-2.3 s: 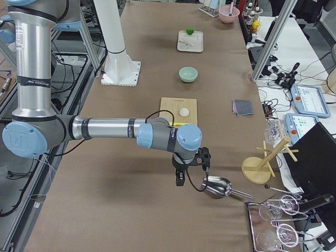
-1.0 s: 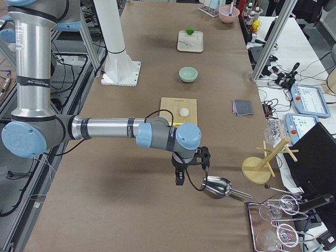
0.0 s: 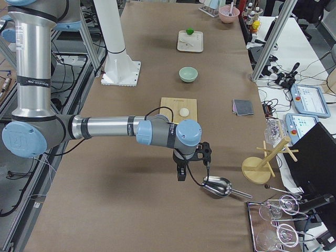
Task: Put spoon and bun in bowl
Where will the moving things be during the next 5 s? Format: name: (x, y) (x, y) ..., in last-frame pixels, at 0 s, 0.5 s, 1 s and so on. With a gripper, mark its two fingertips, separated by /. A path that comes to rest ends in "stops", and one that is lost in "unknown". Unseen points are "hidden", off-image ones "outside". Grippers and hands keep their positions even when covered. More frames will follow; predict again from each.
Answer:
robot's left gripper: outside outside outside/(192, 1) (197, 19)/(192, 22) (192, 34)/(187, 38) (191, 39)/(186, 43) (191, 40)/(187, 44) (191, 41)/(187, 44) (190, 42)/(187, 45) (189, 43)/(186, 46) (187, 44)/(187, 44)
robot's right gripper: (179, 157)/(180, 176) (185, 145)/(189, 163) (187, 133)/(192, 151) (186, 129)/(191, 146) (186, 129)/(192, 146) (189, 124)/(194, 141) (193, 118)/(198, 133) (195, 113)/(199, 129) (195, 112)/(199, 127) (195, 110)/(199, 125) (196, 109)/(199, 123)

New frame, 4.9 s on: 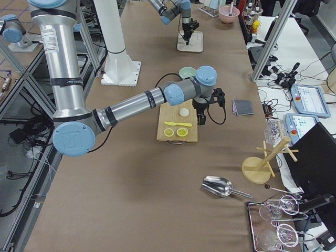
white spoon: (186, 43) (192, 41) (198, 39) (201, 45) (202, 51) (203, 56) hidden hidden hidden hidden hidden
white bun: (184, 112) (184, 112) (184, 112) (184, 112) (184, 111) (187, 109) (190, 104) (195, 98) (196, 96) (196, 93) (194, 85)
robot's left gripper: (187, 45)/(187, 45) (190, 40)/(190, 41) (199, 41)/(199, 41) (202, 47)/(202, 48) (205, 54)/(205, 54) (206, 57)/(206, 57) (205, 65)/(205, 65) (197, 70)/(197, 70) (192, 70)/(192, 70) (192, 67)/(191, 70) (202, 54)/(200, 58)
robot's right gripper: (196, 109)/(199, 123) (198, 104)/(201, 118) (195, 99)/(198, 112) (186, 105)/(188, 116) (183, 109)/(185, 118) (185, 109)/(185, 111) (190, 103)/(190, 105) (194, 98)/(194, 99) (195, 95)/(195, 96) (196, 94)/(196, 95) (196, 80)/(196, 81)

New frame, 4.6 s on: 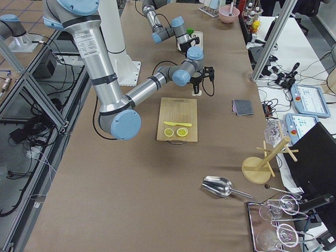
white bun: (196, 93) (193, 82) (191, 72) (190, 69) (187, 71) (184, 74) stops
robot's left gripper: (193, 66)/(192, 69) (205, 48)/(203, 51) (213, 17)/(211, 21) (213, 10)/(212, 14) (214, 8)/(212, 13) (214, 8)/(212, 13) (212, 8)/(210, 12) (206, 1)/(204, 6) outside outside outside
robot's right gripper: (196, 92)/(196, 93) (195, 77)/(195, 79) (190, 71)/(190, 72) (190, 66)/(190, 69) (191, 60)/(191, 69) (195, 58)/(194, 68) (208, 74)/(211, 84) (223, 115)/(230, 127) (209, 159)/(215, 177) (197, 166)/(199, 185) (193, 146)/(193, 164)

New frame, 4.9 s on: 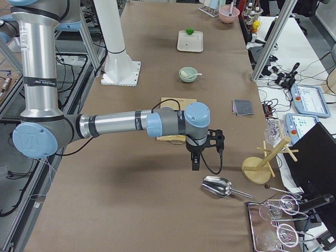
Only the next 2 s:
robot's right gripper: (194, 150)/(195, 168) (189, 146)/(188, 163) (187, 149)/(186, 167) stops

